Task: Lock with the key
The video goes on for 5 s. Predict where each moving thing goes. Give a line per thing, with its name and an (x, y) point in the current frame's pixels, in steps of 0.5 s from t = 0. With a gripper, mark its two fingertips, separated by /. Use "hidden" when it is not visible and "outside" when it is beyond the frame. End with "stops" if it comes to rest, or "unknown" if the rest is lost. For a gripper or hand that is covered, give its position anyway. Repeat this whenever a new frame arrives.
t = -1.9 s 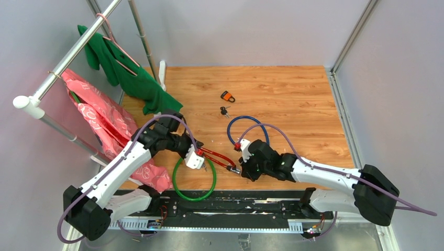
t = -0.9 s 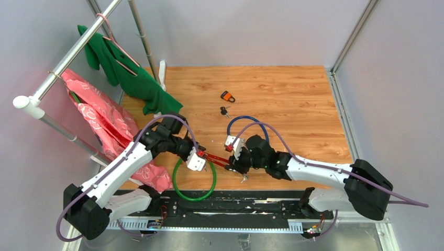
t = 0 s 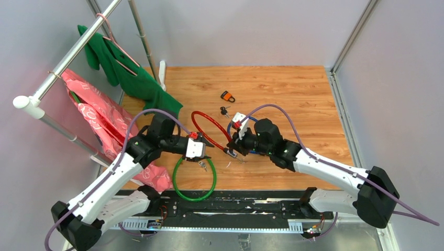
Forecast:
red cable lock: (212, 133) (208, 133) (205, 134) (201, 133) (198, 132) (198, 132) (197, 133) (196, 132) stops
small silver keys: (241, 159) (238, 156) (235, 153) (233, 151) (232, 149) (234, 150) (233, 150) (231, 151) (227, 151) stops
robot's left gripper: (213, 146)/(212, 157) (219, 134)/(220, 154) (219, 137)/(220, 156) (222, 147)/(222, 150) (221, 146)/(221, 148) (220, 147)/(220, 149) (220, 148)/(220, 150) (212, 147)/(212, 150) stops
robot's right gripper: (228, 143)/(228, 143) (224, 141)/(224, 140) (221, 140)/(222, 139) (221, 139)/(221, 138) (227, 146)/(232, 127) (235, 155)/(237, 144) (231, 153)/(231, 151) (244, 149)/(244, 149) (228, 157)/(231, 141) (222, 152)/(223, 149) (224, 155)/(224, 152)

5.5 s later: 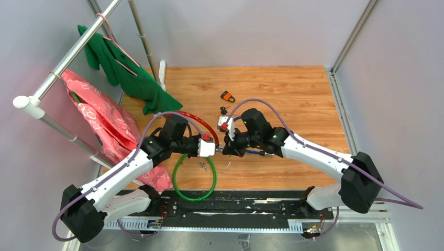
red cable lock: (193, 131) (191, 131) (190, 131) (198, 134) (200, 135) (200, 134) (200, 133) (267, 117) (296, 119) (293, 114) (294, 126)
small silver keys: (225, 151) hidden hidden (293, 134) (292, 134) (291, 135) (291, 135) (291, 135) (289, 133) stops
robot's left gripper: (213, 148)/(213, 150) (211, 145)/(211, 147) (208, 147)/(208, 149) (218, 154)/(218, 156) (219, 154)/(219, 156) (221, 155)/(221, 157) (221, 155)/(221, 157) (222, 139)/(223, 163) (198, 135)/(213, 147) (195, 133)/(211, 143) (194, 132)/(210, 141)
robot's right gripper: (223, 152)/(223, 152) (234, 148)/(234, 148) (263, 135)/(263, 135) (293, 126)/(293, 126) (292, 120)/(307, 121) (228, 136)/(231, 121) (216, 138)/(217, 136) (270, 115)/(271, 115) (302, 128)/(302, 129) (301, 112)/(302, 112) (300, 132)/(308, 142)

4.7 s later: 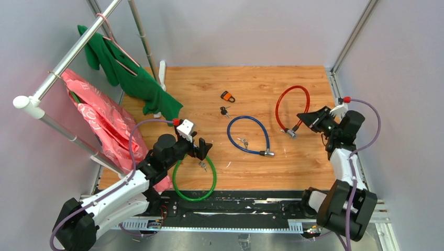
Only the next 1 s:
red cable lock: (292, 110) (295, 134) (296, 135)
robot's left gripper: (195, 133)/(211, 143) (193, 132)/(209, 141) (170, 125)/(189, 128)
robot's right gripper: (299, 115)/(299, 115) (314, 124)/(326, 133) (311, 123)/(328, 129)

